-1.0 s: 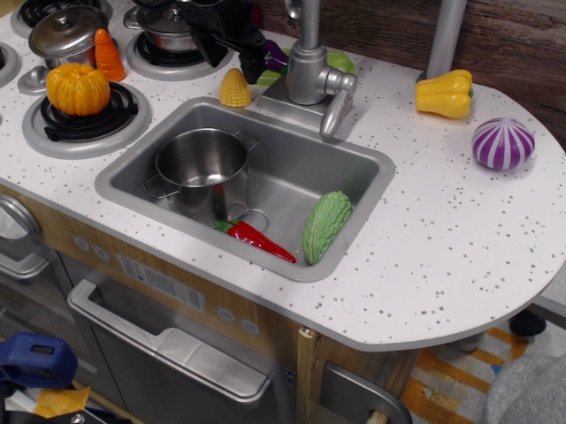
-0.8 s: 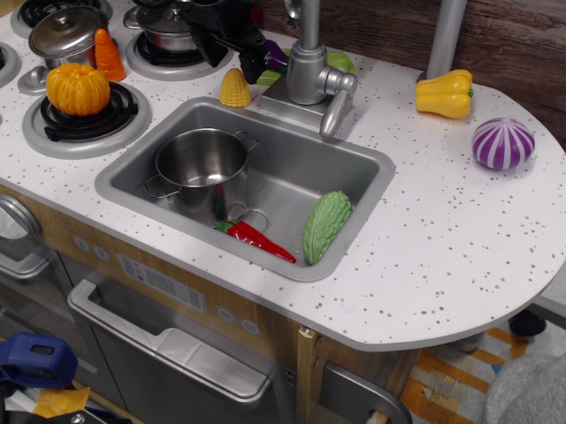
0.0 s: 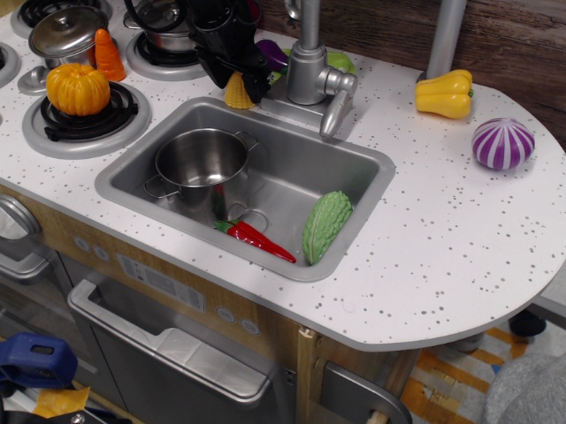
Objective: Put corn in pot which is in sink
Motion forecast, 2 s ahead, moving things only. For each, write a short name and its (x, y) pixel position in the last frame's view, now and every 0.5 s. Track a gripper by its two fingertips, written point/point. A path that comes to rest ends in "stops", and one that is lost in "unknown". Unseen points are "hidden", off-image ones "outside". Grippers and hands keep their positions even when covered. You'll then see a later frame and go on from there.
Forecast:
yellow toy corn: (240, 90) (227, 89) (211, 86) (195, 113) (192, 186)
black robot gripper: (222, 87)/(256, 102) (211, 89)/(239, 104) (195, 84)/(225, 102) (175, 96)/(212, 114) (170, 88)/(218, 105)

